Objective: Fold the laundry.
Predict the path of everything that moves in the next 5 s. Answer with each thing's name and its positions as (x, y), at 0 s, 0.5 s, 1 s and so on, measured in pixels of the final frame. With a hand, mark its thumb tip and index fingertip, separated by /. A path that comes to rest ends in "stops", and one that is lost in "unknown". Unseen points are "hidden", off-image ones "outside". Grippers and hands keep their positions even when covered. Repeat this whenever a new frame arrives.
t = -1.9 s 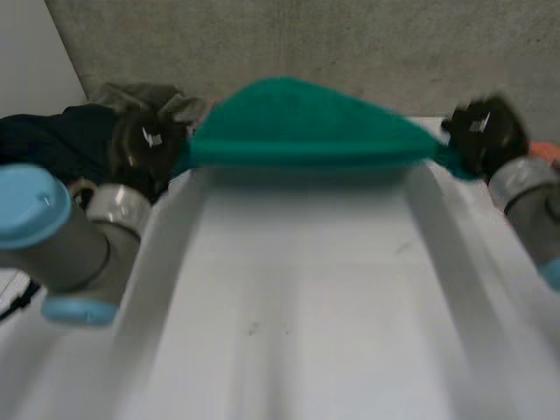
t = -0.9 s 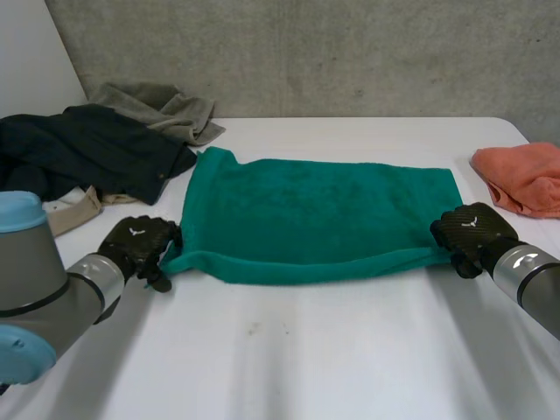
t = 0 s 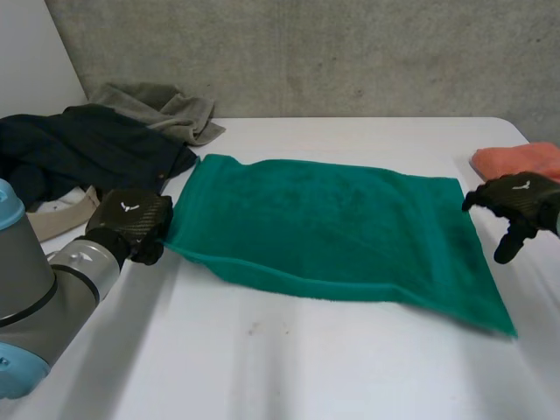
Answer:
green towel: (337, 234) (343, 234) (341, 231) (337, 235) (337, 251) (340, 259) (348, 267) (382, 271) (378, 272) (338, 275) (333, 282)
left robot hand: (157, 251) (162, 205) (167, 182) (153, 225) (126, 308) (165, 249) (194, 232) (187, 254) (177, 269) (177, 270) (187, 267)
right robot hand: (501, 257)/(465, 207) (470, 317)/(437, 259) (456, 336)/(431, 284) (489, 310)/(470, 273) (548, 265)/(530, 234) (508, 233)/(487, 199) (490, 217)/(464, 173) outside outside (358, 276)/(319, 235) (413, 294)/(370, 235)

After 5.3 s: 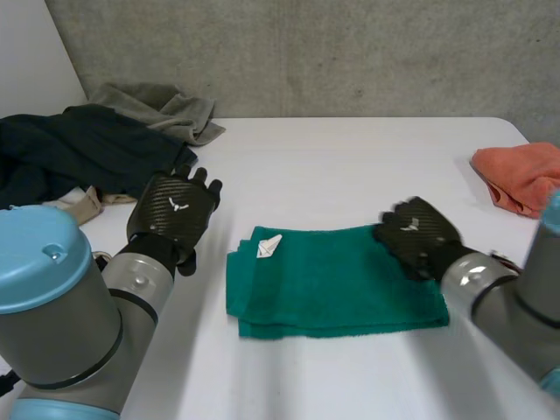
green towel: (333, 282) (333, 282) (339, 280) (315, 278) (308, 282) (302, 286) (297, 290) (297, 290) (297, 290) (294, 287) (293, 266)
left robot hand: (188, 270) (194, 276) (193, 277) (165, 265) (178, 256) (191, 246) (226, 251) (262, 296) (274, 293) (302, 271) (300, 267)
right robot hand: (411, 275)/(375, 233) (437, 327)/(406, 270) (457, 280)/(435, 249) (270, 359)/(198, 293) (278, 341)/(214, 270) (287, 324)/(230, 247) (306, 305)/(262, 227) (344, 287)/(315, 214) (337, 312)/(302, 241) (314, 344)/(275, 280) (317, 295)/(290, 252)

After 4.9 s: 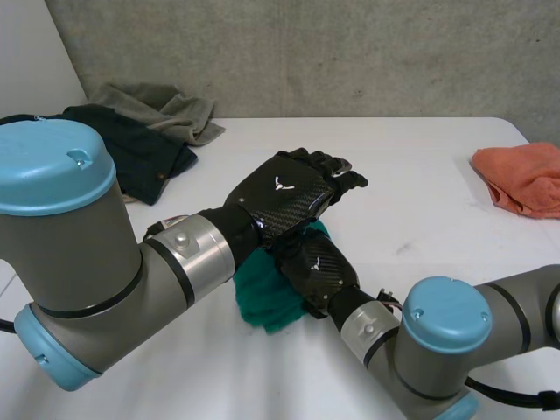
green towel: (284, 276) (326, 229) (488, 109) (528, 143) (527, 160) stops
dark navy shorts: (87, 156) (87, 156) (87, 156) (87, 156) (87, 156) (87, 156) (92, 156) (181, 231) (248, 291) (249, 299) (279, 318)
left robot hand: (300, 270) (300, 258) (299, 252) (301, 262) (302, 255) (132, 132) (92, 149) (220, 234) (257, 284) (163, 275) (175, 268)
right robot hand: (306, 308)/(277, 262) (362, 245)/(343, 210) (521, 125)/(514, 95) outside outside (463, 159)/(439, 62) (425, 265)/(385, 182) (440, 272)/(403, 190) (434, 268)/(396, 188) (397, 290)/(356, 234) (427, 313)/(380, 261)

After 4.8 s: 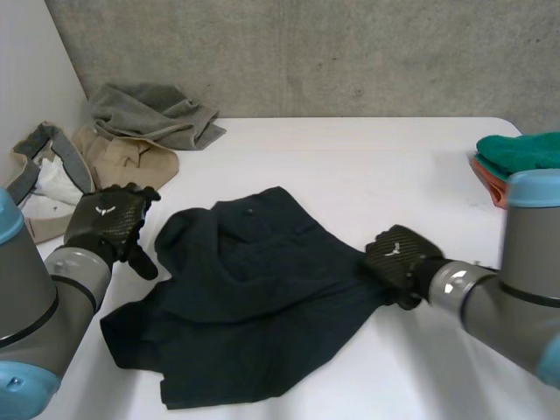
dark navy shorts: (249, 302) (324, 341) (324, 341) (328, 322) (314, 285) (299, 248) (299, 251) stops
left robot hand: (151, 275) (210, 259) (278, 264) (213, 208) (217, 161) (221, 114) (217, 282) (213, 360) (196, 313) (184, 303) (190, 337)
right robot hand: (394, 297)/(367, 270) (476, 335)/(399, 249) (389, 317)/(365, 255) (401, 241)/(378, 207) (397, 179)/(374, 125) (394, 118)/(371, 43) (411, 254)/(378, 188) (425, 329)/(389, 279) (431, 317)/(397, 269) (434, 315)/(399, 261) (437, 322)/(402, 275)

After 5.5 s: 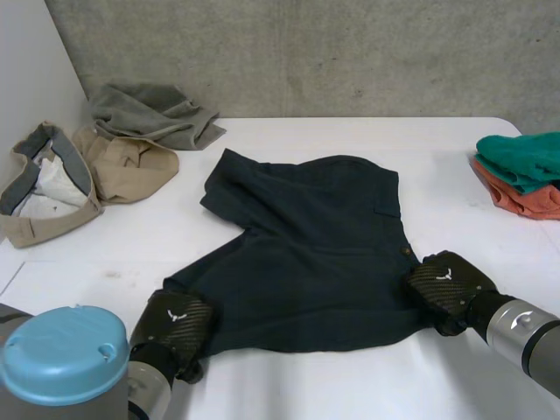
dark navy shorts: (299, 257) (305, 249) (316, 265) (328, 287) (328, 247) (326, 94) (311, 255) (311, 282) (310, 299) (307, 303) (304, 304)
left robot hand: (196, 372) (191, 310) (195, 334) (201, 380) (229, 199) (193, 87) (212, 339) (205, 319) (211, 287) (219, 259) (200, 264)
right robot hand: (440, 328)/(406, 289) (439, 347)/(397, 285) (456, 342)/(413, 284) (477, 330)/(435, 284) (446, 196)/(425, 170) (446, 81)/(431, 44) (437, 297)/(409, 264) (448, 312)/(416, 277) (456, 329)/(419, 291) (456, 342)/(416, 299) (455, 345)/(414, 299)

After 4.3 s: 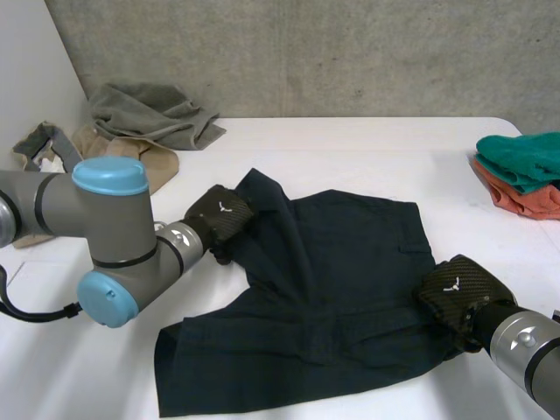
dark navy shorts: (308, 302) (305, 304) (304, 304) (305, 304) (314, 304) (321, 279) (319, 246) (318, 257) (315, 264) (312, 271) (311, 274)
left robot hand: (227, 257) (207, 262) (190, 285) (185, 335) (201, 352) (220, 274) (224, 201) (216, 224) (206, 226) (197, 227) (248, 227)
right robot hand: (457, 341)/(417, 299) (456, 344)/(415, 299) (455, 346)/(413, 299) (458, 342)/(418, 295) (471, 327)/(433, 282) (458, 272)/(430, 232) (431, 237)/(412, 188) (431, 275)/(394, 207) (399, 272)/(335, 197) (366, 268)/(275, 188) (352, 232)/(320, 144)

